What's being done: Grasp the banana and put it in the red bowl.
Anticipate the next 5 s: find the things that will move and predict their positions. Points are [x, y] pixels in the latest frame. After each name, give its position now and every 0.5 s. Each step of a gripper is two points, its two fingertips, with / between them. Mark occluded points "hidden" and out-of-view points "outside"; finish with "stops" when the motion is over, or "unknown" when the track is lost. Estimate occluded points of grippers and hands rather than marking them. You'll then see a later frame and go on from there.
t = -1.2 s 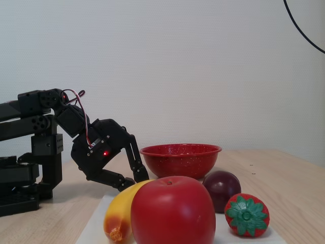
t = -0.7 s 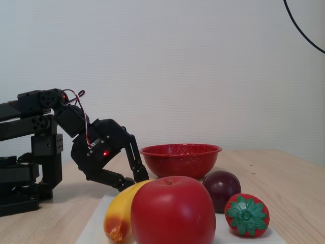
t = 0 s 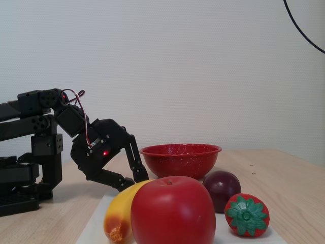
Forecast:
yellow banana: [131, 205] [131, 205] [131, 205] [131, 205] [131, 205] [131, 205] [131, 205] [133, 205] [131, 201] [131, 170] [151, 121]
black robot gripper: [136, 191]/[143, 187] [116, 177]/[126, 173] [96, 152]/[106, 150] [92, 153]/[113, 152] [86, 166]/[135, 169] [92, 181]/[161, 184] [104, 197]/[177, 198] [117, 208]/[167, 206] [112, 204]/[153, 206] [106, 176]/[146, 179] [129, 135]/[161, 125]

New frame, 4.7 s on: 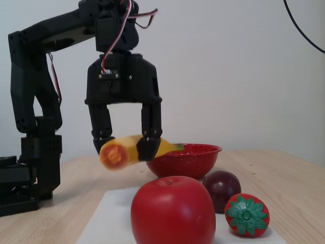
yellow banana: [133, 150] [164, 102] [179, 96] [185, 120] [189, 135] [188, 144] stops
black robot gripper: [106, 160]/[144, 161] [144, 118]/[173, 101] [162, 114]/[186, 93] [168, 135]/[187, 117] [172, 149]/[188, 134] [167, 139]/[185, 126] [161, 119]/[174, 111] [147, 108]/[155, 103] [140, 126]/[147, 120] [164, 146]/[169, 138] [157, 176]/[163, 167]

